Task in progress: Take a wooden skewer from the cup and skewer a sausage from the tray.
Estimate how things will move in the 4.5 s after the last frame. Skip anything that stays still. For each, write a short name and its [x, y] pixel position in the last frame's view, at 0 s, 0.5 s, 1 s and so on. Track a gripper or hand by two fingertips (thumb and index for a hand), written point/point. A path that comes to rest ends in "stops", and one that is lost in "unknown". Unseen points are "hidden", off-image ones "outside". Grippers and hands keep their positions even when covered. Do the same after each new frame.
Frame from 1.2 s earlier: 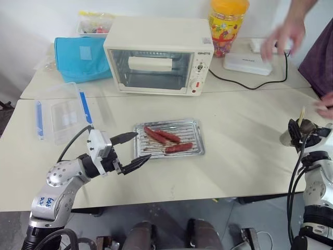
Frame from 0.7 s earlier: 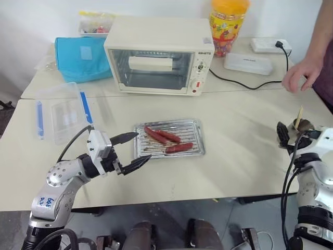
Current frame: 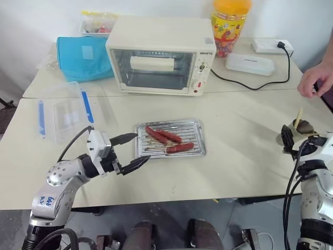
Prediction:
left gripper: [138, 134]/[151, 156] [142, 134]/[154, 156] [140, 140]/[152, 161] [125, 143]/[138, 162] [96, 141]/[115, 153] [96, 145]/[114, 158] [95, 144]/[113, 157] [97, 144]/[115, 158] [99, 151]/[114, 168] [99, 158]/[112, 180]
right gripper: [284, 125]/[311, 136] [288, 129]/[315, 132] [278, 146]/[304, 145] [232, 174]/[250, 156] [211, 162]/[224, 142] [206, 154]/[221, 135] [204, 149]/[219, 131] [205, 146]/[219, 128] [208, 157]/[220, 136] [212, 173]/[220, 147]
human hand on the left: [319, 95]/[310, 97] [309, 86]/[302, 88] [271, 72]/[261, 71] [217, 52]/[192, 37] [274, 57]/[247, 40] outside outside [332, 102]/[327, 99] outside outside

